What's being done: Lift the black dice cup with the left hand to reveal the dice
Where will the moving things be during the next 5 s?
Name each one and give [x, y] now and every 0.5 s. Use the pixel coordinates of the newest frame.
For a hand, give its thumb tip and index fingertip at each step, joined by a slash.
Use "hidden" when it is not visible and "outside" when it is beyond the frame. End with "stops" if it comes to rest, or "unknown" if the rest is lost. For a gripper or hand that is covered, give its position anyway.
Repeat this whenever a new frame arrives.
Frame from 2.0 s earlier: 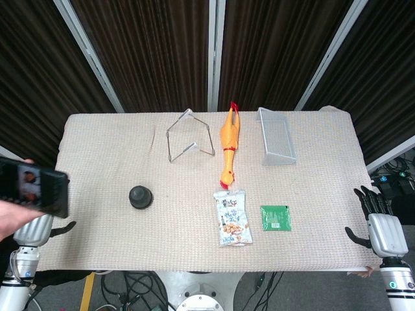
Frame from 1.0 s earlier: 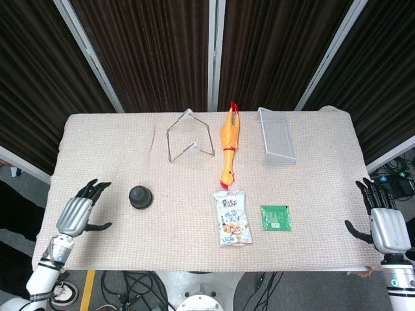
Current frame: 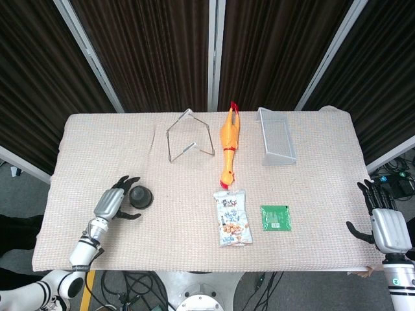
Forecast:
black dice cup cover: [140, 196] [140, 196] [140, 196] [139, 196] [138, 189] [136, 171] [136, 177] [134, 172] [140, 170] [174, 209] [113, 151]
black round base with dice: [141, 198] [141, 198] [141, 198] [141, 198] [139, 190] [138, 172] [138, 179] [135, 173] [142, 171] [174, 211] [114, 153]
left robot hand: [141, 214]/[140, 178] [145, 214]/[145, 177] [145, 212]/[145, 176] [145, 210]/[145, 176] [145, 202]/[145, 171] [144, 185]/[144, 156] [142, 193]/[144, 165] [139, 187]/[142, 159] [145, 185]/[149, 156] [173, 225]/[185, 197] [119, 166]/[119, 139]
right robot hand: [347, 222]/[358, 183] [348, 223]/[358, 184] [348, 224]/[359, 185] [349, 224]/[360, 185] [350, 224]/[361, 185] [351, 223]/[362, 184] [353, 224]/[365, 184] [355, 224]/[368, 185] stops

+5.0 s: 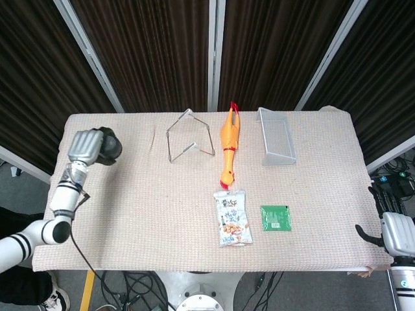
black dice cup cover: [109, 147] [173, 205] [139, 169] [142, 177] [115, 149] [170, 205] [117, 152] [151, 177] [154, 179] [147, 190] [154, 200]
black round base with dice: [110, 149] [174, 207] [139, 171] [143, 179] [115, 150] [171, 206] [118, 153] [152, 179] [156, 181] [147, 191] [155, 201]
left robot hand: [115, 162]/[114, 135] [174, 222]/[185, 194] [143, 185]/[146, 157] [147, 193]/[149, 165] [122, 162]/[118, 135] [173, 221]/[180, 193] [126, 165]/[121, 139] [157, 194]/[160, 165] [160, 195]/[164, 167] [152, 205]/[154, 178] [158, 213]/[161, 188]

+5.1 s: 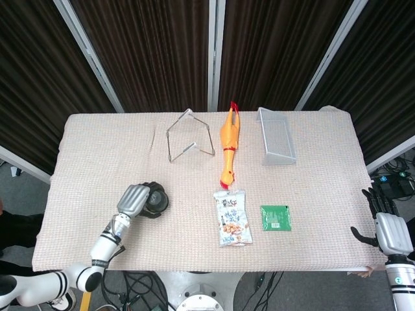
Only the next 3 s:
black dice cup cover: [156, 201] [157, 202] [157, 202] [155, 199] [145, 185] [133, 182] [133, 183]
left robot hand: [161, 214]/[163, 189] [160, 214]/[166, 179] [157, 215]/[164, 178] [156, 211]/[164, 179] [144, 198]/[153, 165] [128, 189]/[133, 154] [107, 191]/[106, 153]
right robot hand: [351, 227]/[362, 190] [351, 227]/[362, 190] [352, 227]/[363, 190] [353, 227]/[364, 190] [352, 227]/[363, 189] [354, 226]/[365, 188] [362, 229]/[371, 191]

